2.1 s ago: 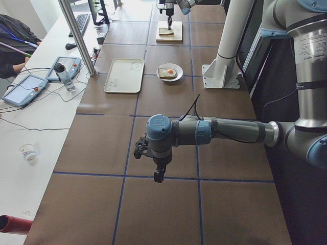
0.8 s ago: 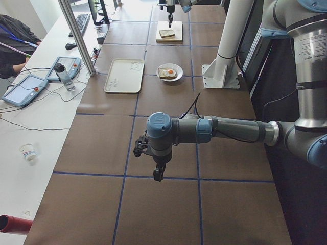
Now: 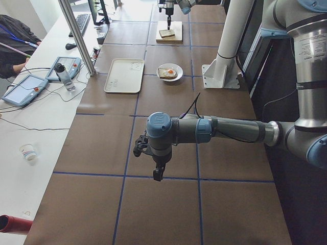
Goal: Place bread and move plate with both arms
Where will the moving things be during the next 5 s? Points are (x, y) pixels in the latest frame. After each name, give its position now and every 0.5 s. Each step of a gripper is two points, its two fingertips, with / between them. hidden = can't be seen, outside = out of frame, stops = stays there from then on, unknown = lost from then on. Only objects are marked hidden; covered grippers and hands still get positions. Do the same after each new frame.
plain bread slice: (167, 33) (167, 33) (167, 34) (167, 34) (167, 34) (164, 35) (160, 35) (159, 42) (162, 57) (164, 64) (166, 67)
robot's right gripper: (169, 31)/(169, 30) (169, 32)/(169, 31) (170, 33)/(169, 32) (169, 33)/(169, 33) (169, 32)/(169, 31) (168, 30)/(168, 30) (165, 28)/(165, 28) (160, 34)/(160, 34) (163, 51)/(163, 51) (170, 61)/(170, 61) (172, 62)/(171, 62)

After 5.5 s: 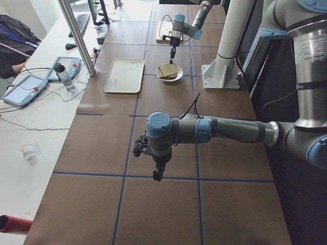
robot's left gripper: (160, 178)/(167, 160) (160, 178)/(167, 160) (160, 178)/(166, 160) (146, 169)/(155, 153) (134, 160)/(145, 144) (135, 138)/(141, 123) (147, 114)/(151, 100) (160, 96)/(162, 83) (171, 83)/(171, 70) (175, 81)/(174, 69) (174, 83)/(173, 72)
robot's right gripper: (171, 64)/(171, 64) (168, 63)/(168, 63) (158, 51)/(158, 48) (152, 29)/(151, 25) (161, 10)/(158, 7) (172, 4)/(169, 1) (174, 4)/(172, 1) stops

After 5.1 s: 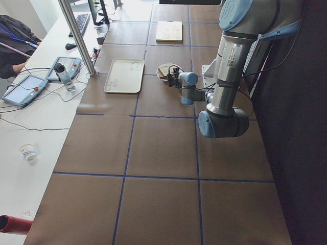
plain bread slice: (169, 70) (169, 70) (169, 69) (169, 68) (169, 66) (164, 62) (151, 61) (132, 66) (127, 67) stops
white round plate: (170, 72) (170, 72) (170, 71) (170, 70) (170, 68) (164, 65) (151, 65) (132, 70) (126, 72) stops
toast with fried egg: (167, 73) (167, 73) (167, 72) (167, 71) (167, 69) (162, 66) (148, 66) (129, 72) (124, 73) stops
robot's left gripper: (174, 83)/(173, 73) (173, 80)/(173, 76) (174, 80)/(174, 77) (174, 80)/(174, 77) (174, 77)/(174, 76) (172, 70)/(171, 69) (156, 71)/(156, 70) (138, 75)/(137, 75) (134, 76)/(134, 75) (133, 78)/(129, 71) (140, 79)/(136, 68)

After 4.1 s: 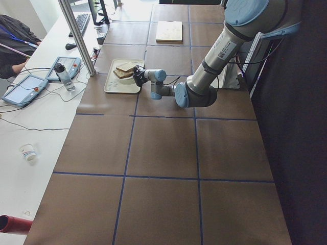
robot's left gripper: (134, 76)/(133, 74) (135, 79)/(130, 69) (143, 80)/(139, 69) (150, 94)/(152, 85) (146, 116)/(152, 107) (151, 145)/(157, 131) (164, 168)/(168, 150) (168, 178)/(171, 159) (166, 179)/(169, 161) (166, 178)/(169, 159) (165, 177)/(169, 158)

